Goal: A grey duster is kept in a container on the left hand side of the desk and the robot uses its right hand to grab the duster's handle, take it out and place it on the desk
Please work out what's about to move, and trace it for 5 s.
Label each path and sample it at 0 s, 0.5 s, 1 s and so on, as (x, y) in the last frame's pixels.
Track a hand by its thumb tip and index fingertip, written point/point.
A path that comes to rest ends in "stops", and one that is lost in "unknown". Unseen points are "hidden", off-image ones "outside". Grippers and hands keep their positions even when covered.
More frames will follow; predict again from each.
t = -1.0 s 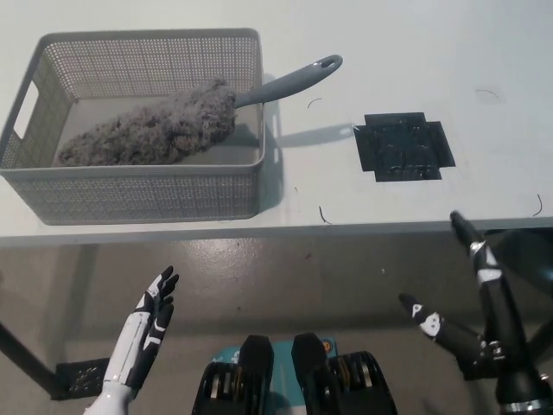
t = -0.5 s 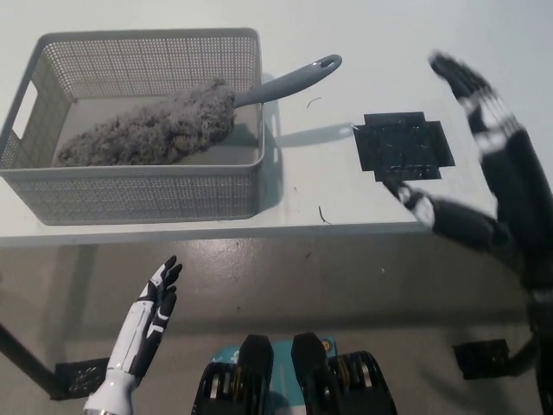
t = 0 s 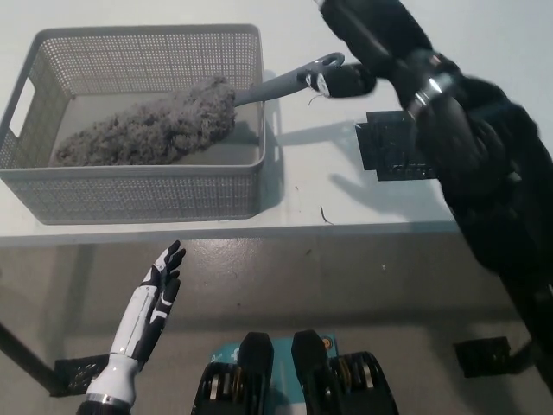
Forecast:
grey fluffy duster: (177, 119) (177, 119) (177, 119) (177, 119) (177, 119) (177, 119) (150, 93) (206, 54) (233, 35) (266, 2) hidden
left hand: (177, 280)/(178, 242) (181, 280)/(181, 238) (195, 284)/(189, 238) (202, 285)/(194, 239) (213, 284)/(202, 238) (217, 286)/(206, 238) (224, 291)/(213, 244) (227, 300)/(218, 254) (230, 306)/(217, 261) (230, 317)/(216, 271) (224, 329)/(208, 282)
right hand: (300, 77)/(302, 0) (313, 117)/(282, 32) (313, 122)/(287, 38) (287, 54)/(264, 0) (284, 84)/(256, 0) (280, 101)/(254, 22) (296, 137)/(278, 71) (309, 168)/(304, 130) (305, 145)/(303, 118) (315, 77)/(315, 67) (398, 12)/(400, 6)

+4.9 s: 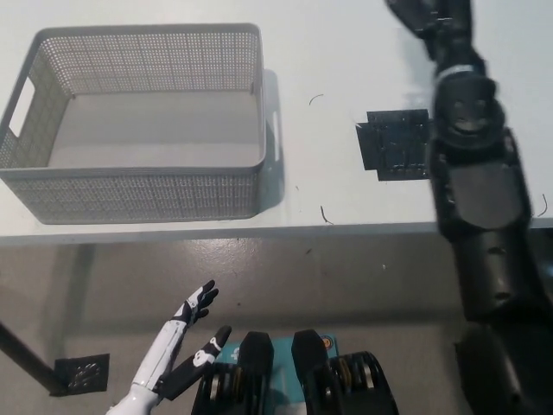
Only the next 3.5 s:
grey fluffy duster: hidden (442, 0) (436, 52) (430, 102) (429, 112) stops
left hand: (229, 328)/(213, 281) (206, 332)/(188, 286) (196, 331)/(178, 285) (191, 328)/(171, 283) (191, 327)/(171, 281) (188, 323)/(174, 281) (195, 319)/(181, 279) (203, 304)/(189, 262)
right hand: (387, 0)/(391, 0) (440, 59)/(435, 32) (465, 138)/(459, 113) (465, 170)/(483, 96) (469, 115)/(523, 31) (438, 283)/(506, 178) (387, 384)/(436, 279) (394, 349)/(441, 265)

